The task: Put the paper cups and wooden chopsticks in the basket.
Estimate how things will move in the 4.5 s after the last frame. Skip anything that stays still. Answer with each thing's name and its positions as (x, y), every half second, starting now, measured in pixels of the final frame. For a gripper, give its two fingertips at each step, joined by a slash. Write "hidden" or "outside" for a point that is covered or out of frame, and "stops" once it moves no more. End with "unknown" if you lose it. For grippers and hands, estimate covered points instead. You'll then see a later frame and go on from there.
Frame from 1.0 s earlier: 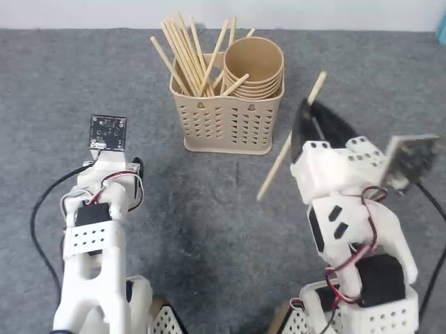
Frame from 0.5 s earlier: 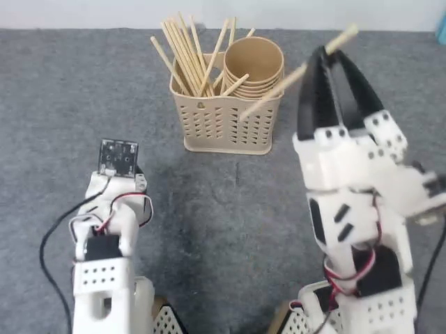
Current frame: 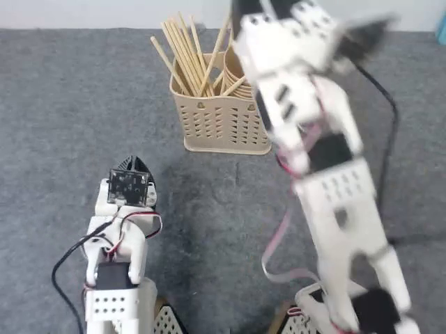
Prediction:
wooden chopstick: (231, 15) (221, 56) (222, 66) stops
left gripper: (131, 156)/(135, 156) (130, 152)/(135, 152) (130, 152)/(135, 152) (131, 154)/(136, 154) (146, 164)/(150, 164) (139, 195)/(144, 195) (137, 216)/(142, 216) (141, 222)/(146, 222) stops
right gripper: (238, 0)/(248, 0) (222, 0)/(233, 0) (240, 49)/(253, 46) (327, 105)/(333, 104) (367, 154)/(371, 154) (336, 196)/(342, 195) (325, 231)/(331, 231) (325, 238)/(330, 238) stops

